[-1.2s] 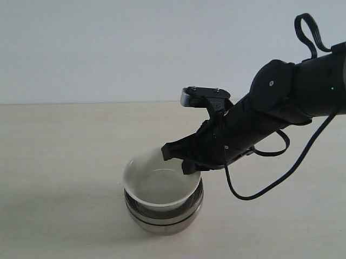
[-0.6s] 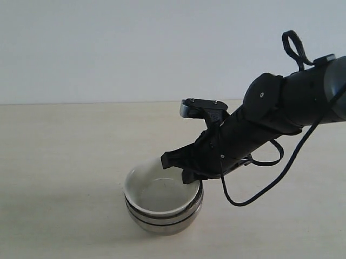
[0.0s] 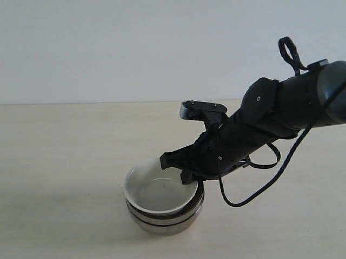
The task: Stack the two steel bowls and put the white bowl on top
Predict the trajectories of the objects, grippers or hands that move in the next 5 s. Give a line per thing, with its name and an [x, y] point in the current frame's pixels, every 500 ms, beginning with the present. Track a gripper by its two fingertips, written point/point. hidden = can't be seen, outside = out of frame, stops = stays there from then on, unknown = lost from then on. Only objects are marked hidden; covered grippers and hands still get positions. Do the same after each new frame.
white bowl: [161, 190] [168, 189] [166, 190] [167, 192] stops
robot's right gripper: [184, 179]/[184, 179] [173, 182]/[191, 181] [168, 169]/[191, 168] [173, 172]/[197, 169] [181, 175]/[205, 172] [196, 186]/[196, 186] [201, 195]/[201, 195] [196, 187]/[196, 187] [197, 163]/[197, 163] [232, 171]/[232, 171] [267, 164]/[267, 164]

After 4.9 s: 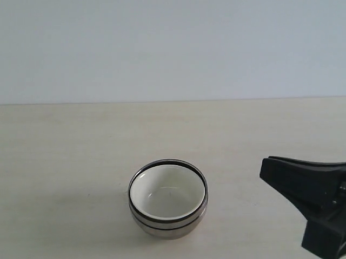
robot's right gripper: [265, 167]/[265, 167] [269, 163]/[269, 163] outside outside outside outside stops

